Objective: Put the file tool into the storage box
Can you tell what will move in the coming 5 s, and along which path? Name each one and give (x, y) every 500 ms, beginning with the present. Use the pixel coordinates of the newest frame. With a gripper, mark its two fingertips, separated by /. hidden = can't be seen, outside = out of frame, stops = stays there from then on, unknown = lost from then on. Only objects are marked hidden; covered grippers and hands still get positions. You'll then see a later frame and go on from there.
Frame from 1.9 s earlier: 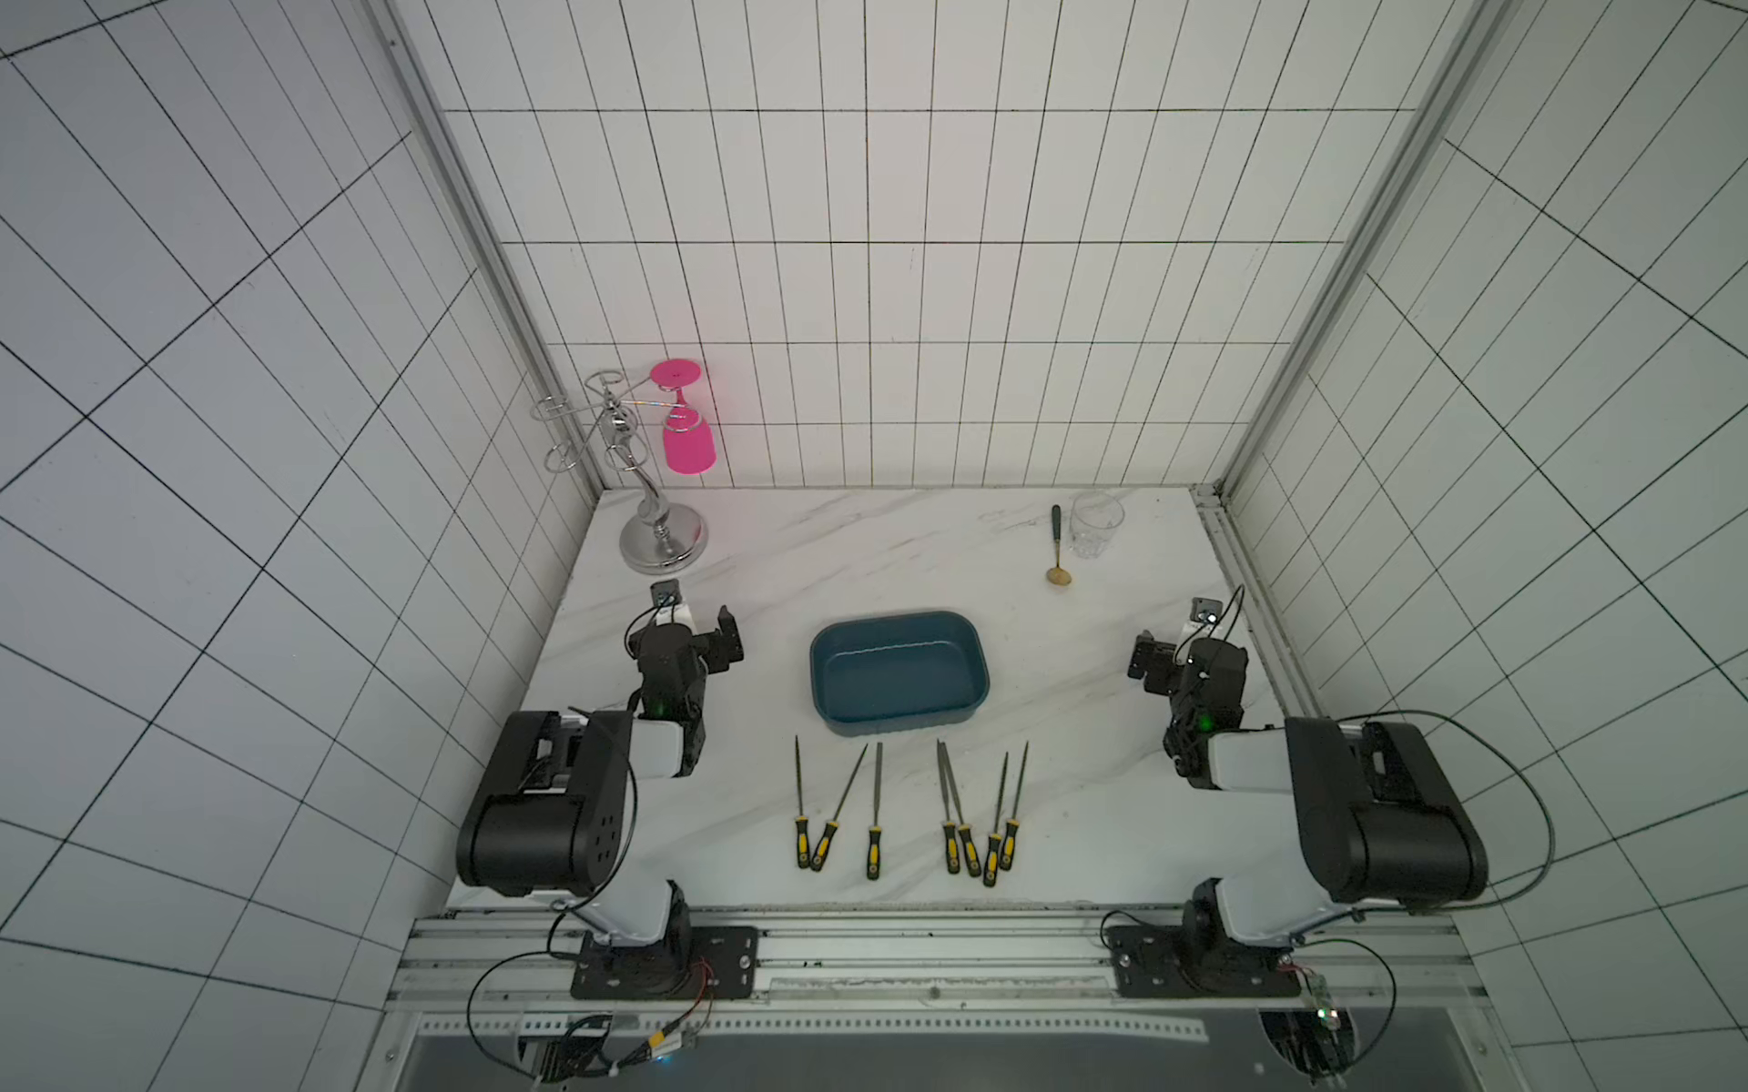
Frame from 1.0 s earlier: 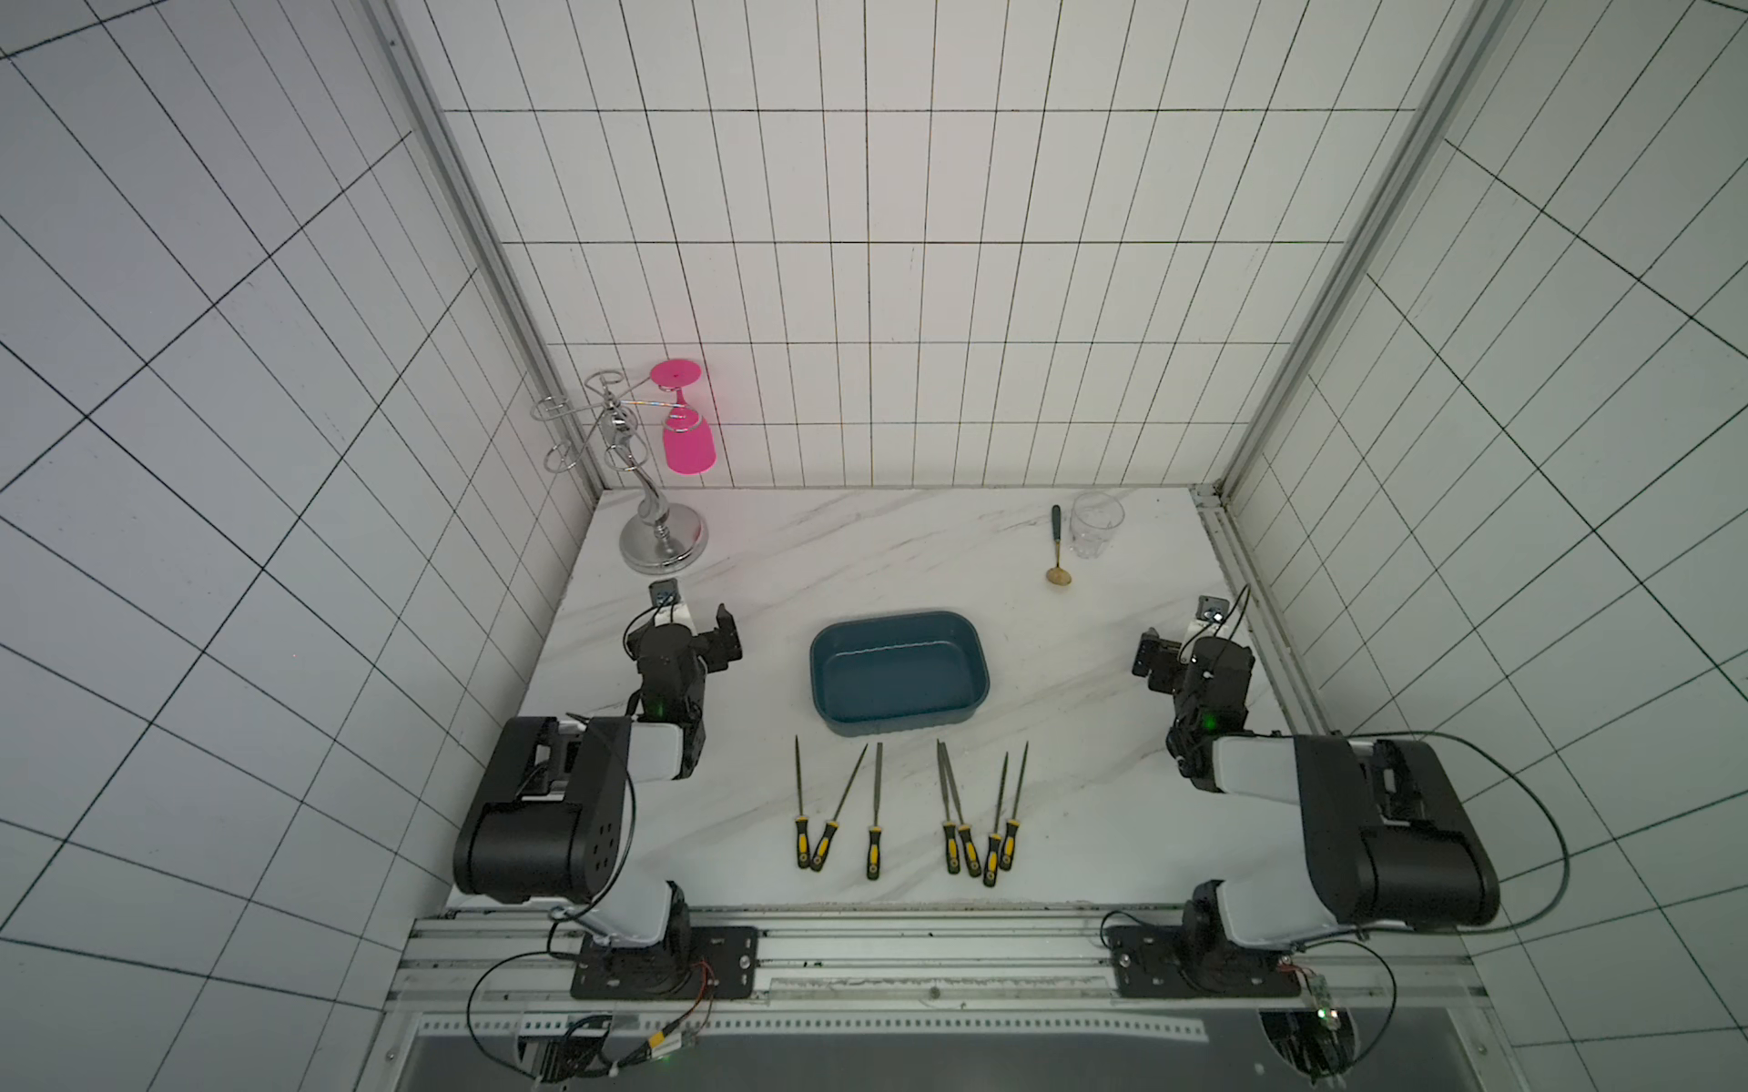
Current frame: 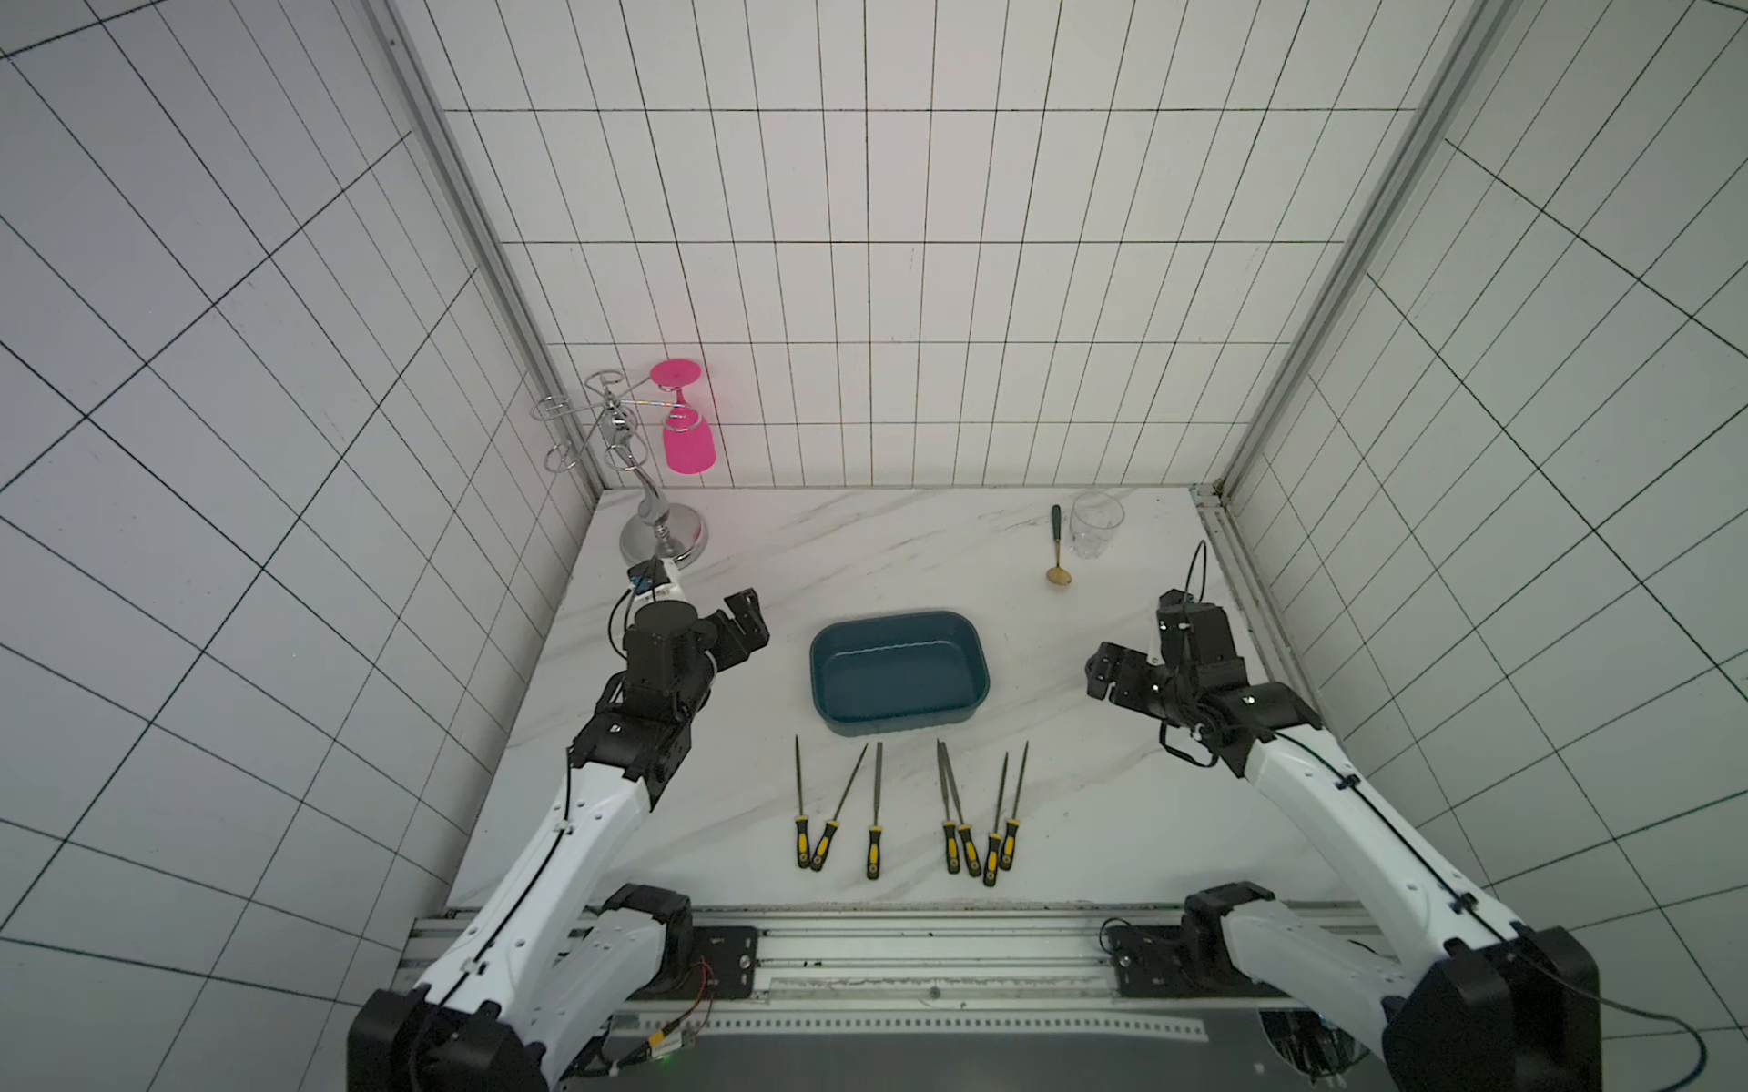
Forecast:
file with yellow-black handle: (1016, 814) (1016, 814) (1016, 814) (1016, 814) (1024, 816) (1041, 816) (1038, 814) hidden (1030, 696) (935, 673) (896, 668)
robot's left gripper: (691, 622)/(752, 594) (714, 657)/(771, 626) (725, 660)/(780, 630) (729, 660)/(784, 631) (730, 662)/(786, 633) (730, 666)/(786, 637) (728, 669)/(784, 640) (733, 662)/(787, 632) (698, 616)/(758, 585) (668, 626)/(727, 589) (657, 645)/(712, 603)
robot's right gripper: (1089, 663)/(1150, 681) (1030, 750)/(1073, 756) (996, 816)/(1038, 817) (1003, 827)/(1041, 828) (1012, 828)/(1042, 828) (1027, 836)/(1071, 835) (1036, 856)/(1070, 854) (1043, 849)/(1053, 849) (1033, 747)/(1042, 746) (932, 688)/(939, 681) (917, 664)/(921, 656)

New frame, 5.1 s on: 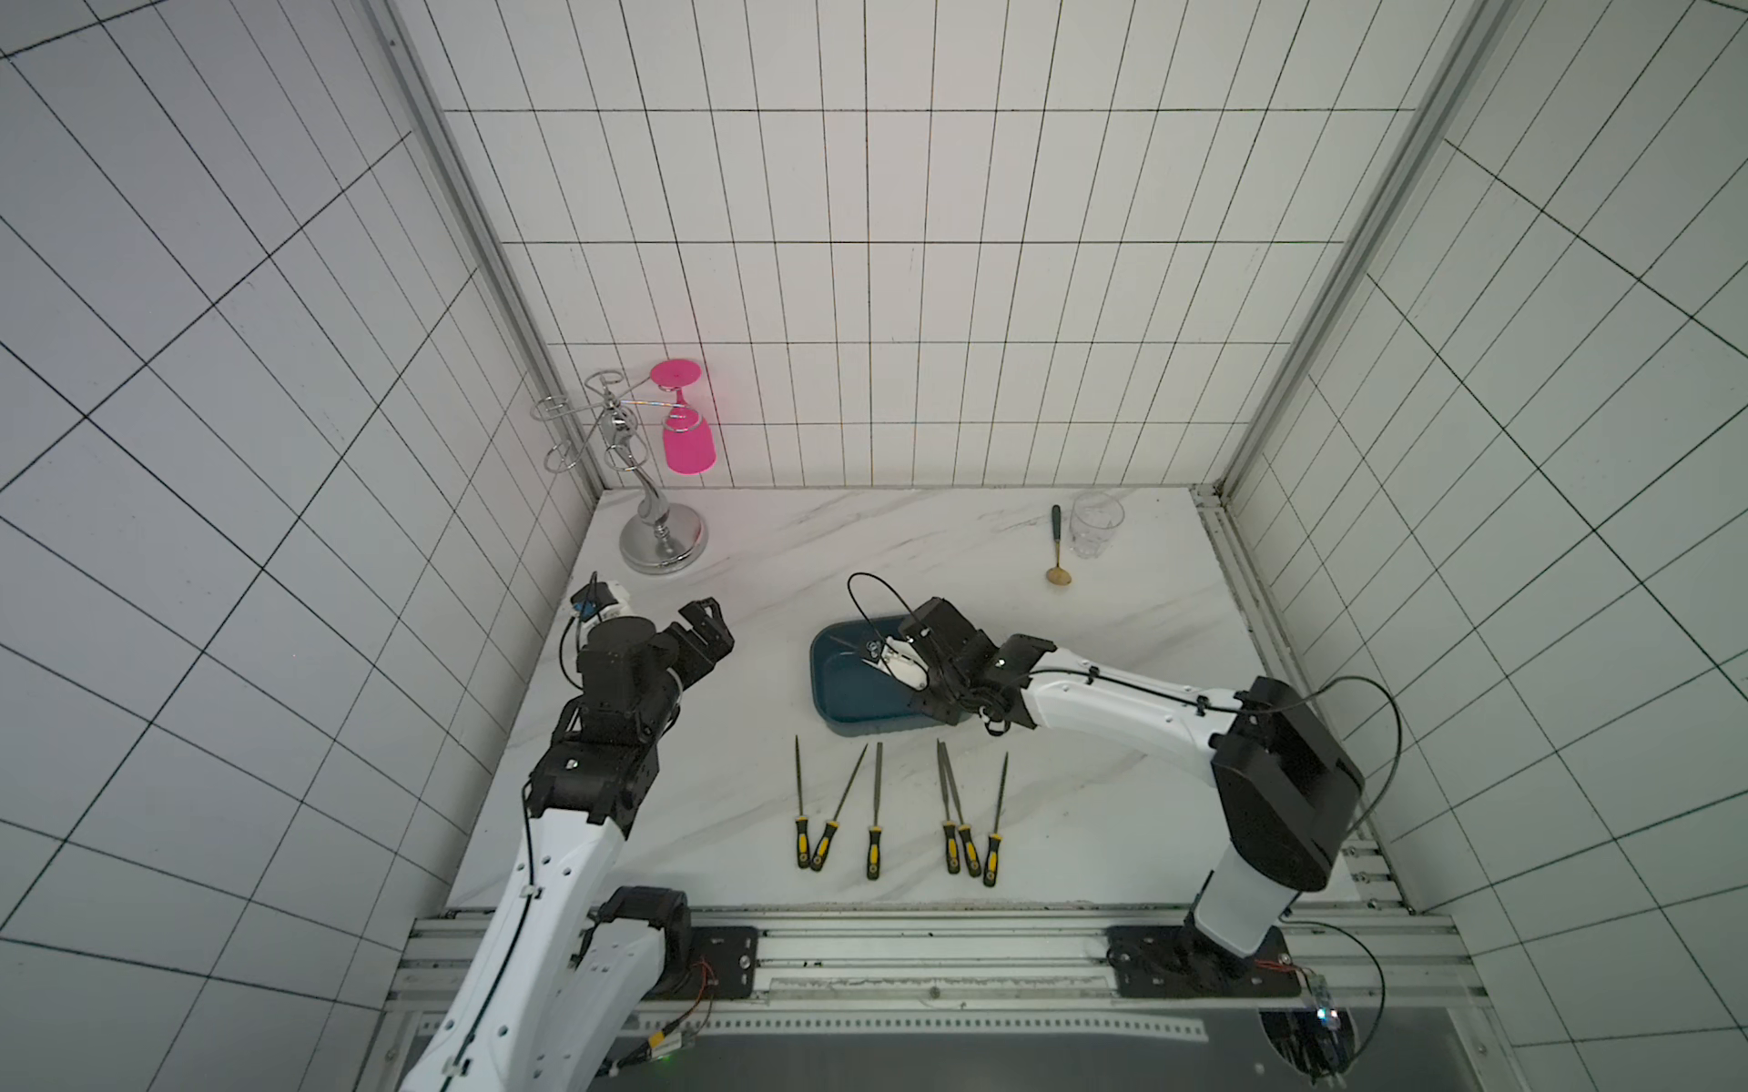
robot's left gripper: (658, 645)/(713, 603) (688, 647)/(741, 609) (768, 664)/(820, 640) (783, 675)/(834, 651) (798, 682)/(845, 654) (812, 673)/(854, 643) (806, 636)/(848, 606) (743, 632)/(794, 602) (724, 644)/(779, 615) (732, 677)/(789, 649) (741, 677)/(798, 650)
robot's right gripper: (917, 674)/(920, 666) (917, 693)/(938, 633) (937, 602)/(996, 559) (999, 657)/(1068, 645) (1009, 745)/(1062, 740) (996, 813)/(1044, 805) (982, 845)/(1032, 835) (1005, 846)/(1057, 833) (1015, 840)/(1063, 829) (1015, 861)/(1054, 847) (1024, 860)/(1037, 856)

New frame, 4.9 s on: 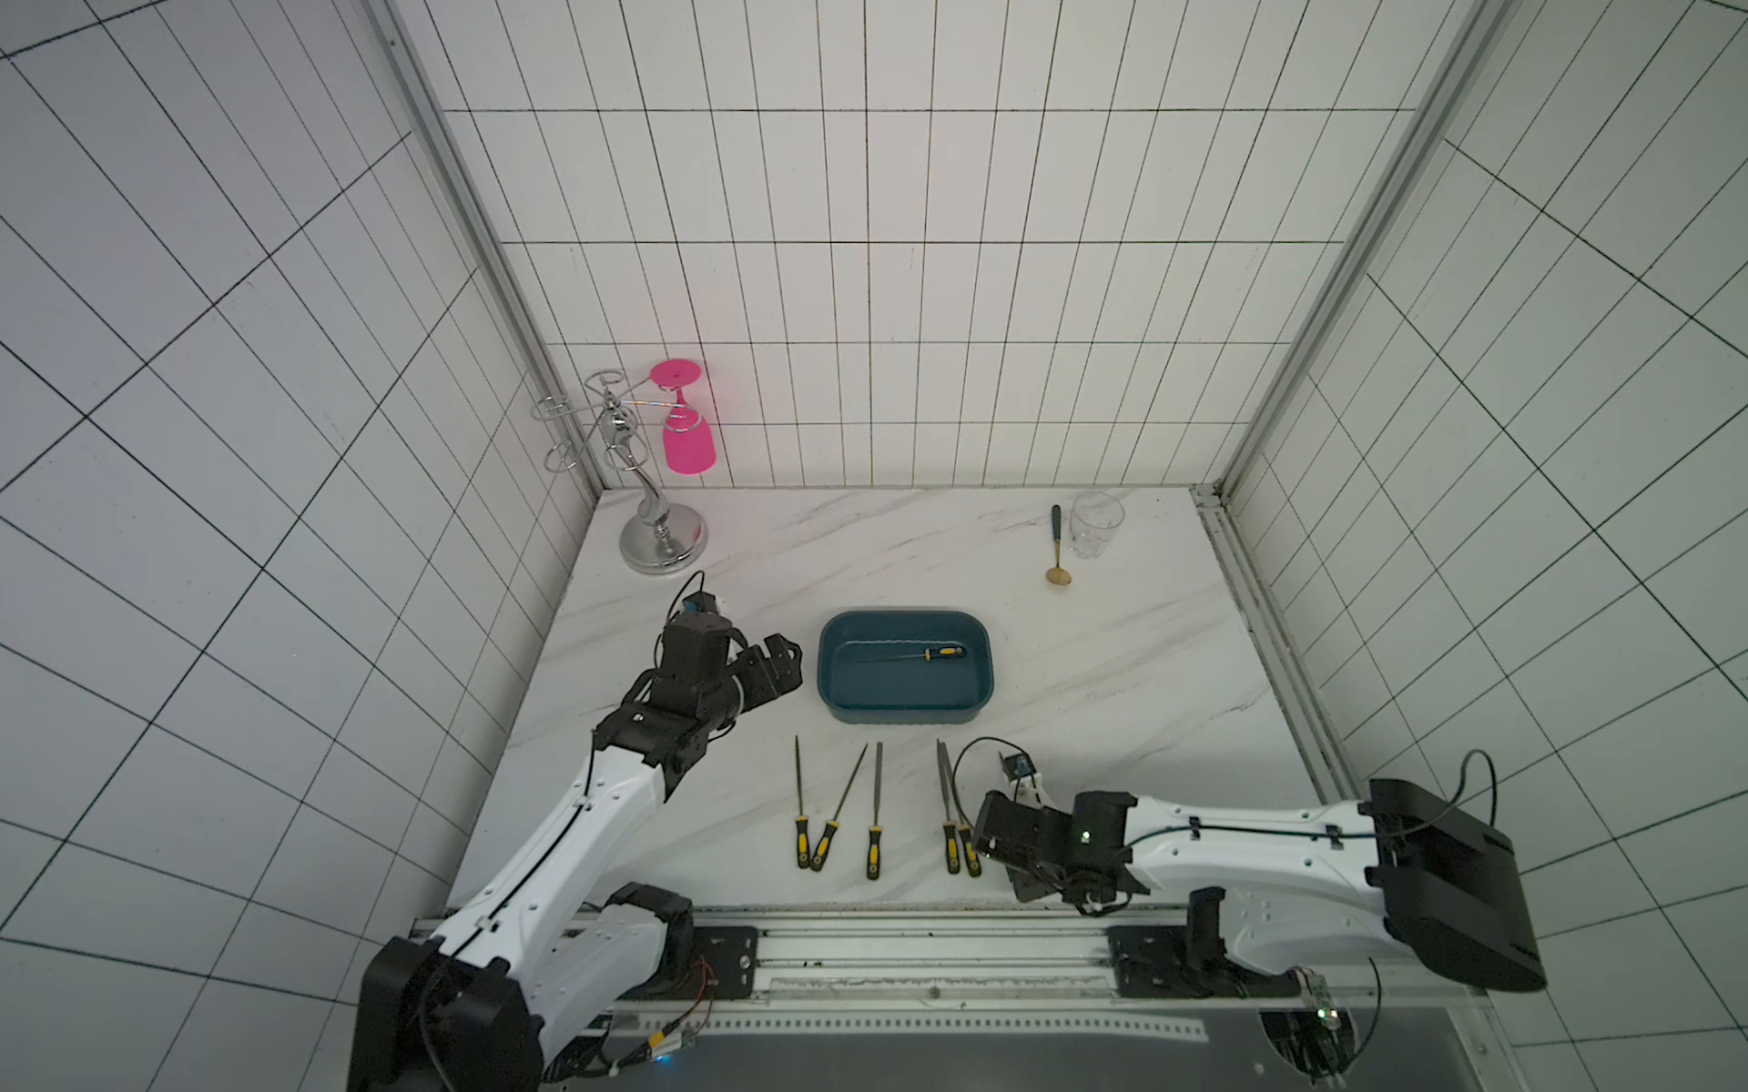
file with yellow-black handle: (1022, 822) hidden hidden (948, 689) (909, 654) stops
robot's right gripper: (1020, 862)/(1040, 855) (1038, 863)/(1046, 859) (1006, 803)/(1014, 798) (953, 717)/(958, 710) (931, 674)/(936, 666) (932, 679)/(940, 662) (929, 624)/(955, 592) (967, 682)/(1000, 663) (978, 778)/(1011, 761) (968, 840)/(1000, 821) (965, 853)/(997, 833)

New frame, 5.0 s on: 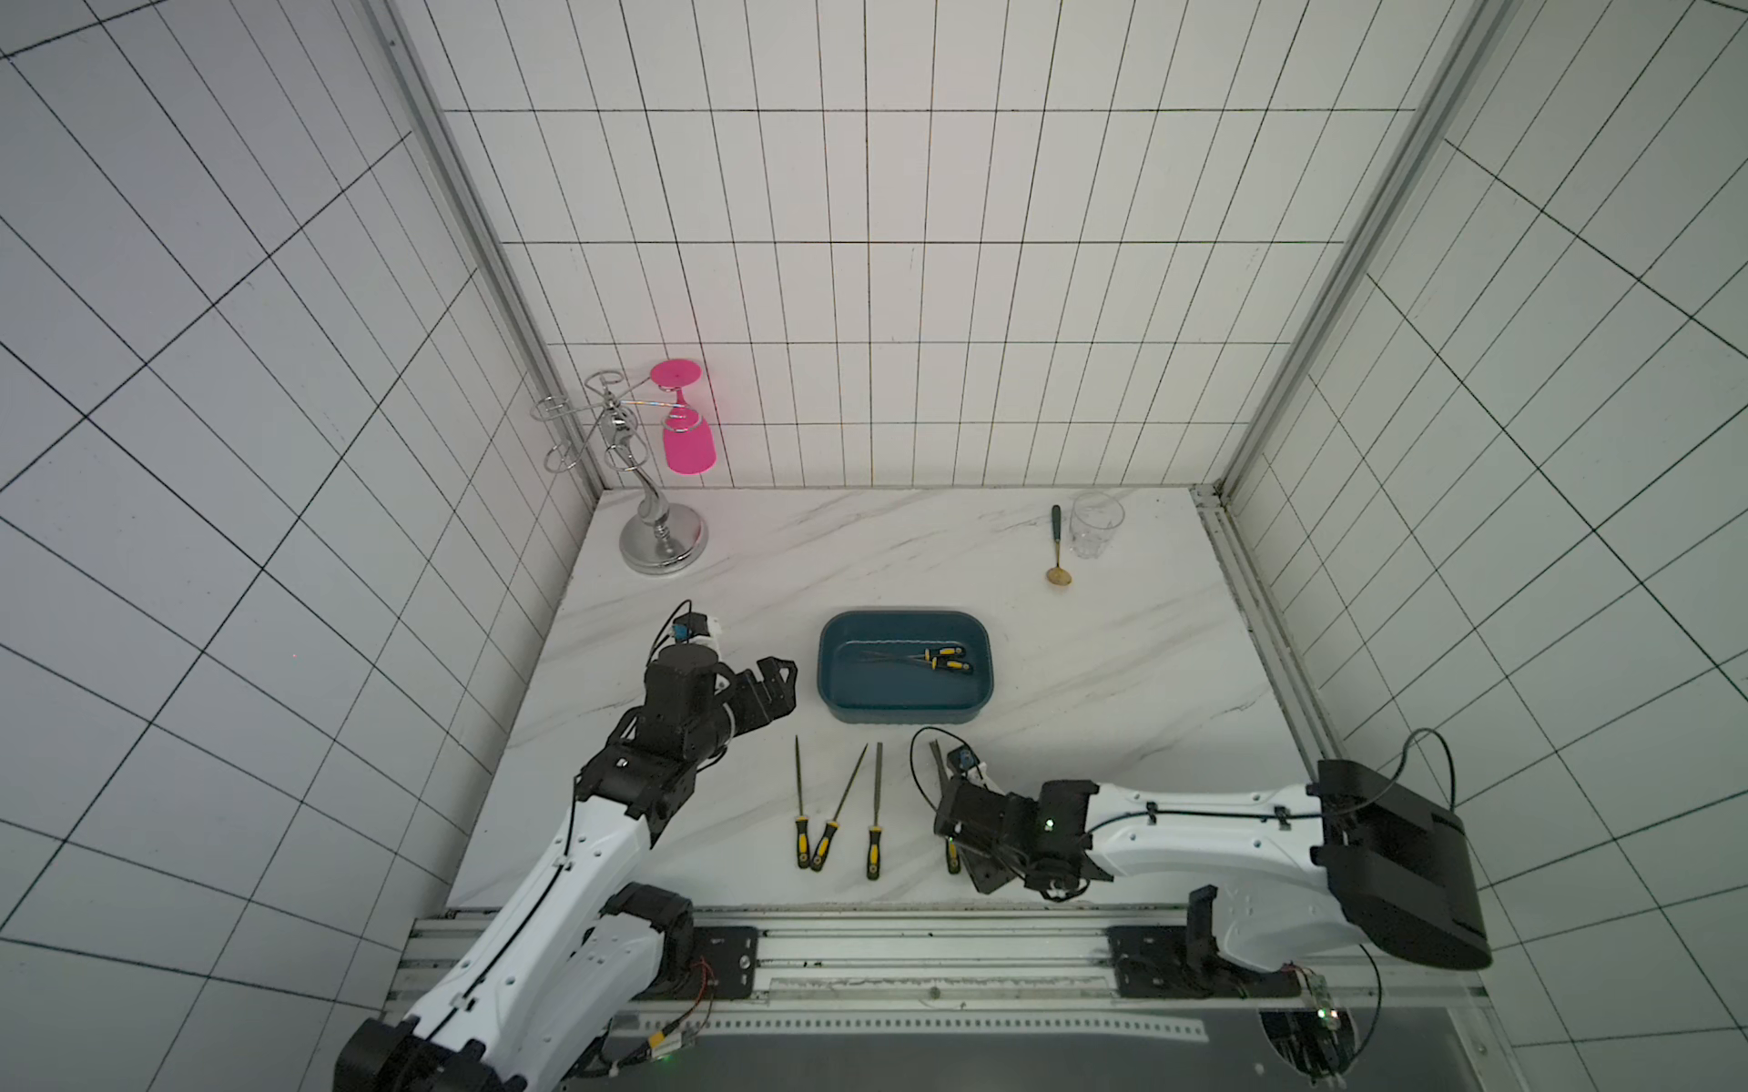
file with yellow-black handle: (959, 814) (963, 812) (962, 811) (961, 811) (964, 811) (969, 800) (952, 743) (927, 694) (915, 665) (912, 648) (905, 667)
robot's right gripper: (965, 853)/(997, 833) (977, 833)/(1012, 814) (967, 849)/(999, 828) (969, 850)/(994, 833) (974, 840)/(981, 835) (990, 832)/(998, 826) (979, 775)/(986, 768) (951, 712)/(956, 704) (942, 678)/(946, 670) (940, 661)/(943, 653) (929, 672)/(937, 654)

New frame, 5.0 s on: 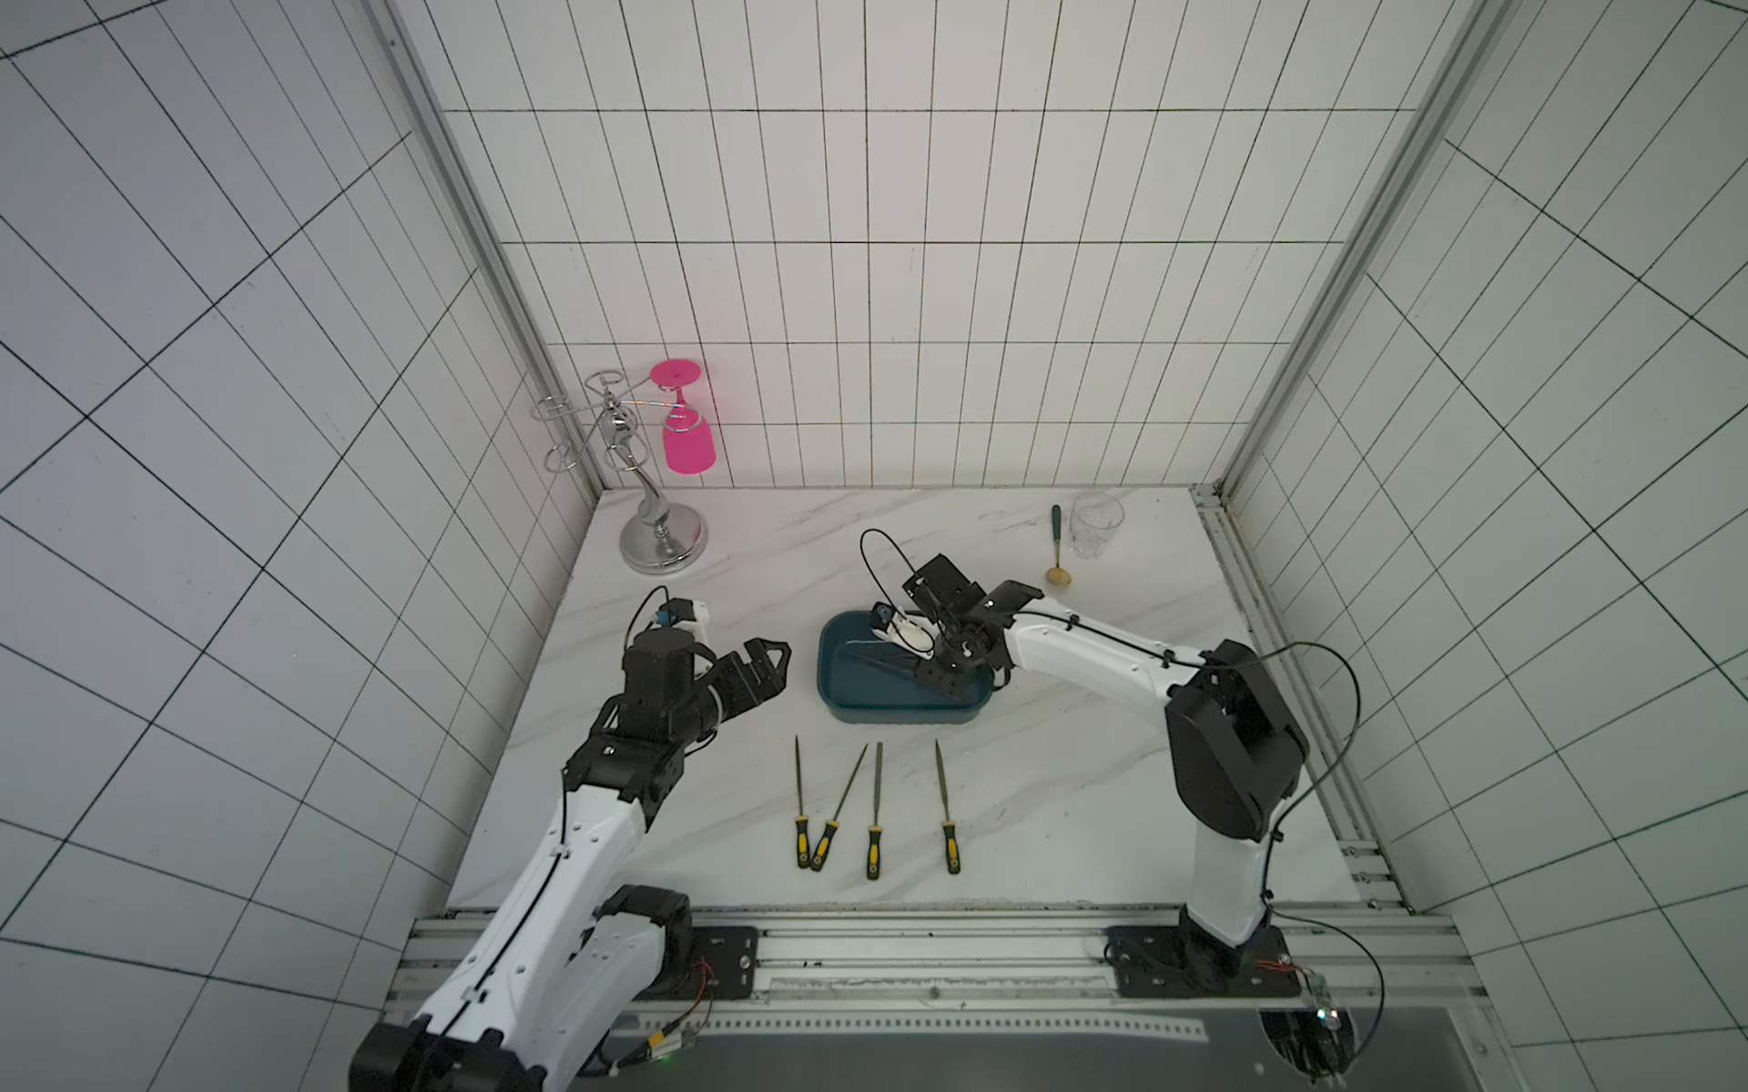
file with yellow-black handle: (945, 811) (945, 811) (945, 811) (945, 811) (945, 811) (946, 811) (962, 811) (964, 811) (957, 811) (959, 807) (967, 753)
robot's left gripper: (735, 675)/(786, 648) (758, 685)/(810, 662) (797, 698)/(851, 677) (816, 689)/(867, 667) (783, 675)/(837, 652) (775, 680)/(830, 657) (774, 687)/(830, 664) (773, 687)/(829, 664) (768, 682)/(824, 659) (760, 678)/(816, 655) (742, 663)/(792, 634)
robot's right gripper: (928, 672)/(937, 652) (930, 619)/(948, 599) (991, 660)/(1017, 648) (970, 784)/(1000, 769) (930, 840)/(960, 820) (934, 846)/(964, 826) (970, 848)/(1002, 829) (963, 848)/(995, 829) (960, 853)/(985, 838) (975, 846)/(983, 840) (978, 787)/(985, 781)

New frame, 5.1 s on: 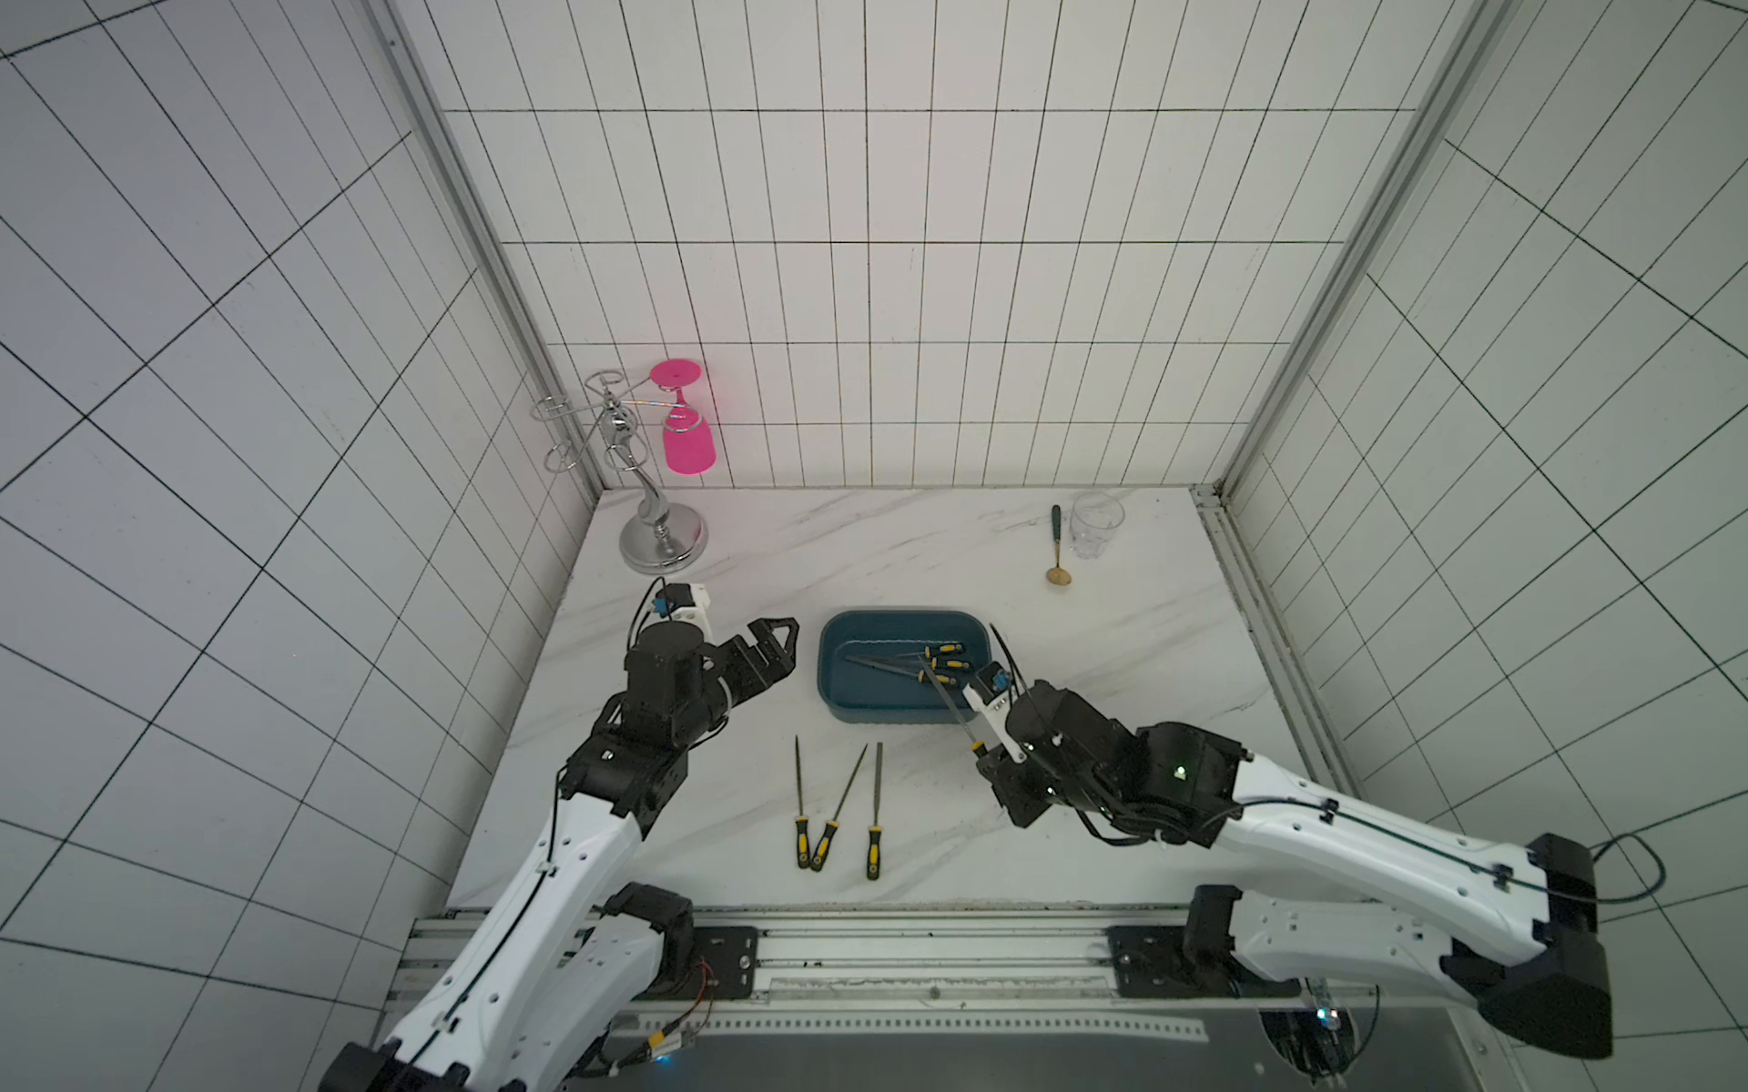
file with yellow-black handle: (970, 734) (937, 682) (913, 663) (903, 669) stops
robot's left gripper: (744, 654)/(795, 624) (739, 639)/(789, 608) (739, 653)/(789, 622) (740, 657)/(790, 626) (743, 661)/(792, 630) (746, 688)/(795, 655) (727, 712)/(780, 676) (714, 729)/(768, 692) (714, 729)/(768, 692) (715, 729)/(770, 693) (731, 743)/(785, 708)
robot's right gripper: (978, 766)/(985, 759) (959, 706)/(965, 698) (936, 676)/(940, 668) (924, 678)/(931, 665) (926, 665)/(937, 645) (967, 662)/(1000, 644) (896, 797)/(927, 777) (877, 823)/(906, 802) (864, 840)/(893, 818) (866, 843)/(895, 821) (937, 820)/(969, 801)

